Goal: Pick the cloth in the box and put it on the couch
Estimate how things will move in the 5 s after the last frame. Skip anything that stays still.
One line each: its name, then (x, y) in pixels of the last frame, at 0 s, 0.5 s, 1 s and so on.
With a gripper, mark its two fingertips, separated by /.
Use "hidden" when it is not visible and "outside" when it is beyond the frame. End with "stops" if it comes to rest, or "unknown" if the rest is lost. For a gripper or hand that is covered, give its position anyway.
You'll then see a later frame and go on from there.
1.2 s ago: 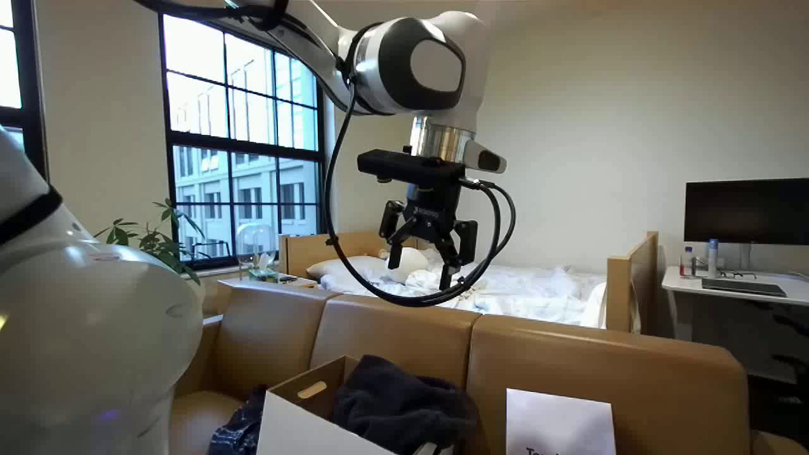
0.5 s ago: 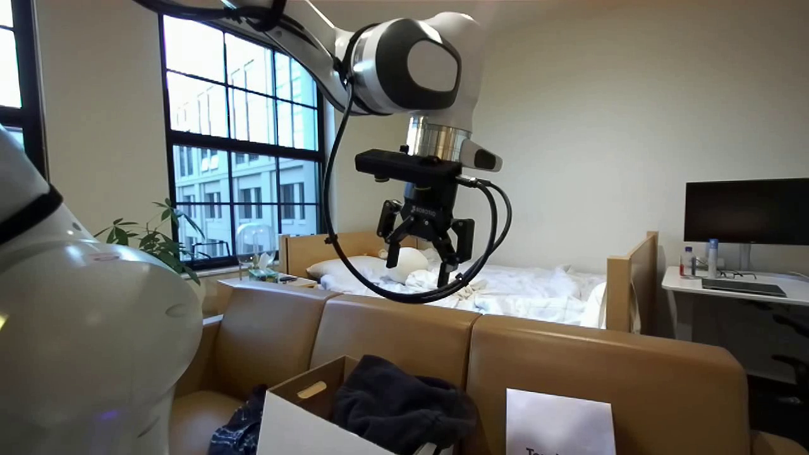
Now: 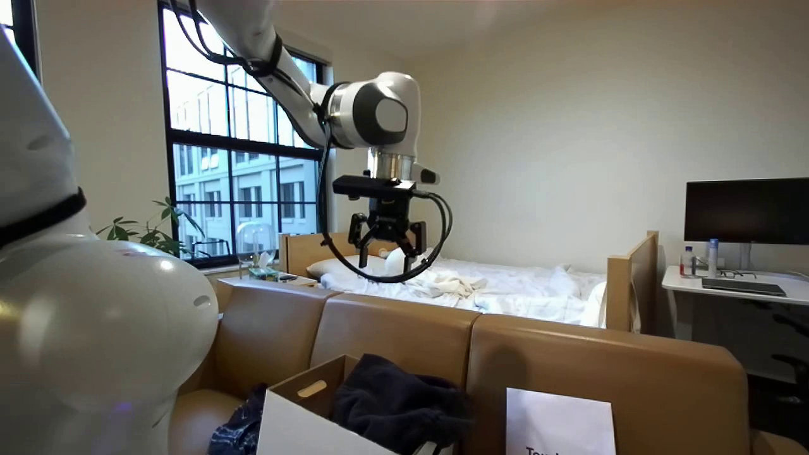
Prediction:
black cloth: (401, 407) (401, 407) (401, 407) (401, 407) (401, 409) (401, 416) (398, 416) (396, 416) (394, 412) (390, 401) (387, 394)
gripper: (405, 278)/(365, 270) (385, 324)/(353, 316) (386, 340)/(361, 330) (386, 347)/(362, 336) (377, 389)/(353, 377) (375, 411)/(351, 400) (374, 408)/(362, 401) (365, 403)/(362, 402) (365, 386)/(362, 385) (368, 352)/(365, 352) (371, 334)/(369, 333)

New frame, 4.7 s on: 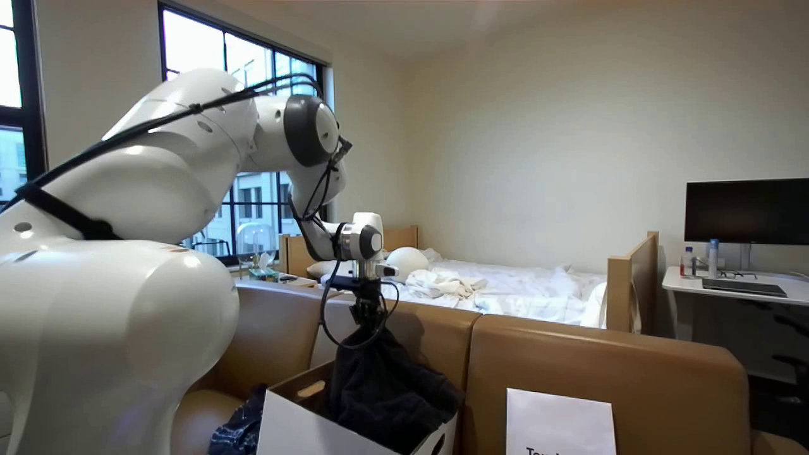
black cloth: (388, 397) (387, 392) (388, 384) (397, 371) (432, 354) (470, 350) (485, 344) (574, 303) (683, 287) (638, 338) (604, 400)
gripper: (370, 342)/(367, 341) (370, 339)/(367, 338) (372, 335)/(370, 335) (394, 298)/(391, 298) (443, 266)/(440, 265) (472, 257)/(469, 255) (483, 256)/(481, 254) (563, 189)/(560, 187) (694, 132)/(691, 129) (646, 228)/(644, 225) (594, 285)/(596, 277)

